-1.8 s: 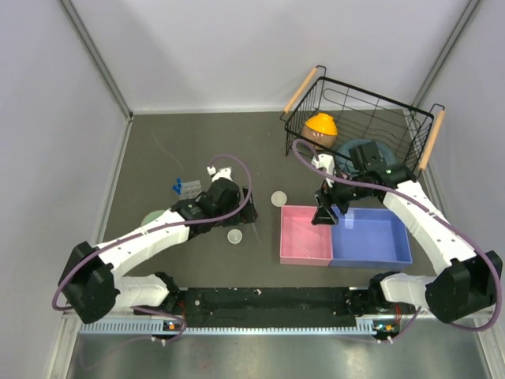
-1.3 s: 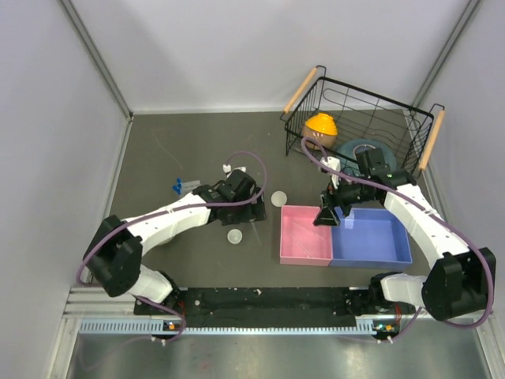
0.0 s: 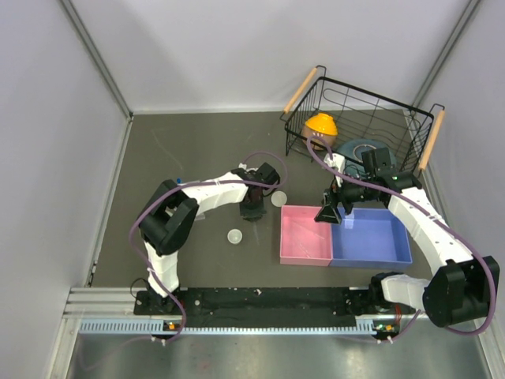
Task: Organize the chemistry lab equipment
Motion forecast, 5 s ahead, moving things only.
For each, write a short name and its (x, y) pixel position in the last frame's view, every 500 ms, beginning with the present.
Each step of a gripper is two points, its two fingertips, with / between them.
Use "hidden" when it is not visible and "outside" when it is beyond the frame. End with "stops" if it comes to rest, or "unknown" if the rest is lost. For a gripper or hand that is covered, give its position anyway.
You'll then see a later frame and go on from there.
clear plastic pipette: (254, 223) (254, 222) (269, 222) (300, 228) (306, 234) stops
robot's left gripper: (252, 219)/(254, 219) (249, 216)/(249, 216) (270, 218)/(270, 218) (301, 225)/(301, 225) (295, 227)/(308, 221) (261, 204)/(282, 199) (214, 214)/(238, 210) (201, 221)/(225, 217) (201, 224)/(225, 220) (202, 228)/(226, 221) (209, 234)/(231, 229)
robot's right gripper: (315, 218)/(322, 203) (315, 218)/(322, 203) (315, 218)/(322, 203) (316, 218)/(323, 202) (316, 218)/(323, 202) (317, 217)/(324, 201) (318, 213)/(325, 196) (309, 196)/(315, 177) (291, 204)/(294, 183) (281, 214)/(283, 192) (277, 203)/(281, 183)

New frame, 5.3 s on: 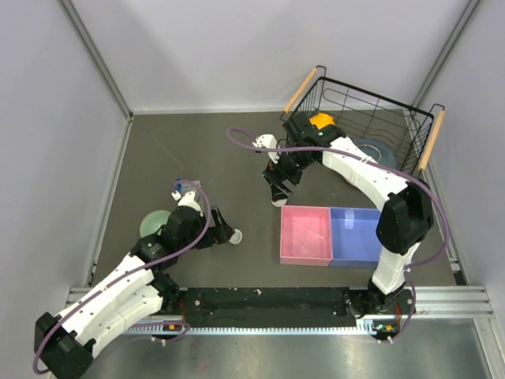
small white crucible cup: (234, 236) (234, 236) (234, 236) (234, 236) (234, 236) (234, 236) (234, 236) (234, 236) (239, 237) (272, 223) (328, 210)
robot's left gripper: (210, 236)/(233, 231) (207, 238)/(229, 233) (191, 240)/(215, 231) (179, 237)/(202, 226) (177, 238)/(199, 226) (176, 239)/(198, 226) (175, 239)/(197, 226) (175, 239)/(197, 226) (175, 239)/(197, 226) (176, 238)/(197, 226) (181, 235)/(202, 224)
robot's right gripper: (273, 200)/(279, 182) (258, 216)/(262, 199) (248, 234)/(252, 217) (245, 236)/(250, 219) (245, 244)/(250, 226) (244, 242)/(249, 225) (236, 236)/(242, 222) (237, 233)/(238, 230) (239, 232)/(239, 232) (269, 216)/(269, 216) (330, 203)/(330, 203)

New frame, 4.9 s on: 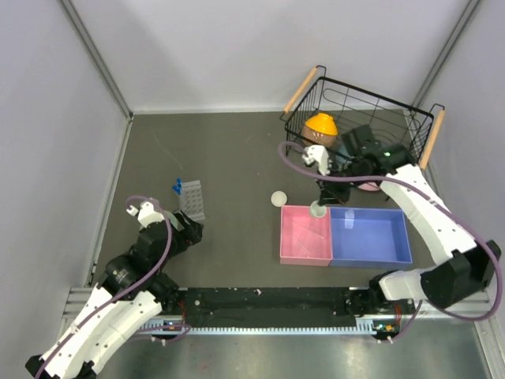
small white crucible cup: (318, 209) (355, 212) (352, 223) (351, 229) stops
robot's left gripper: (179, 236)/(200, 225) (186, 232)/(208, 223) (189, 231)/(211, 222) (192, 230)/(214, 222) (193, 231)/(215, 223) stops
robot's right gripper: (319, 203)/(319, 203) (360, 206)/(360, 206) (357, 222)/(357, 222) (354, 226)/(355, 225) (353, 228)/(356, 225) (351, 227)/(362, 219) (352, 224)/(363, 214) (349, 217)/(361, 207) (335, 204)/(345, 192) (310, 192)/(317, 179) (291, 189)/(297, 176)

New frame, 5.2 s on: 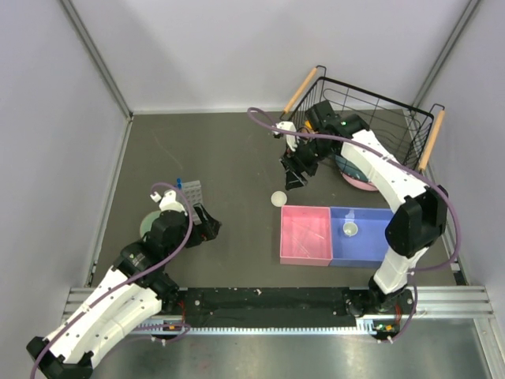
round white shallow dish: (279, 199) (279, 199) (279, 199) (279, 199) (279, 199) (278, 199) (277, 202) (275, 200) (274, 189) (284, 188) (325, 211)
robot's right gripper: (286, 189)/(291, 176) (281, 188)/(287, 175) (278, 188)/(284, 177) (274, 189)/(281, 176) (276, 194)/(282, 181) (275, 199)/(279, 190) (277, 198)/(277, 198) (276, 197)/(276, 197) (273, 183)/(273, 183) (285, 180)/(285, 180) (329, 199)/(329, 199)

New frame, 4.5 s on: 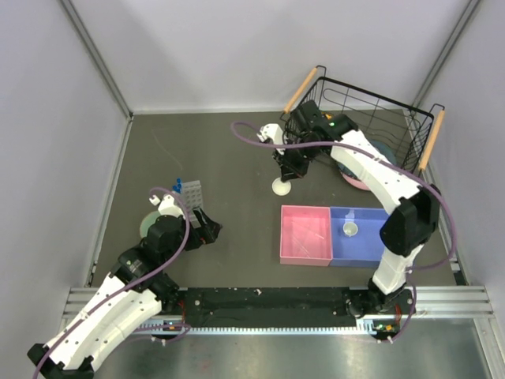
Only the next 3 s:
round white shallow dish: (282, 186) (323, 210) (344, 231) (354, 252) stops
robot's left gripper: (198, 232)/(220, 225) (196, 232)/(218, 226) (196, 232)/(219, 226) (199, 233)/(221, 227) (199, 228)/(221, 223) (188, 195)/(215, 194) (163, 171)/(194, 172)
robot's right gripper: (283, 179)/(283, 179) (325, 196)/(325, 196) (358, 237)/(358, 237) (356, 249)/(356, 248) (356, 246)/(363, 235) (355, 200)/(376, 177) (377, 143)/(415, 135)

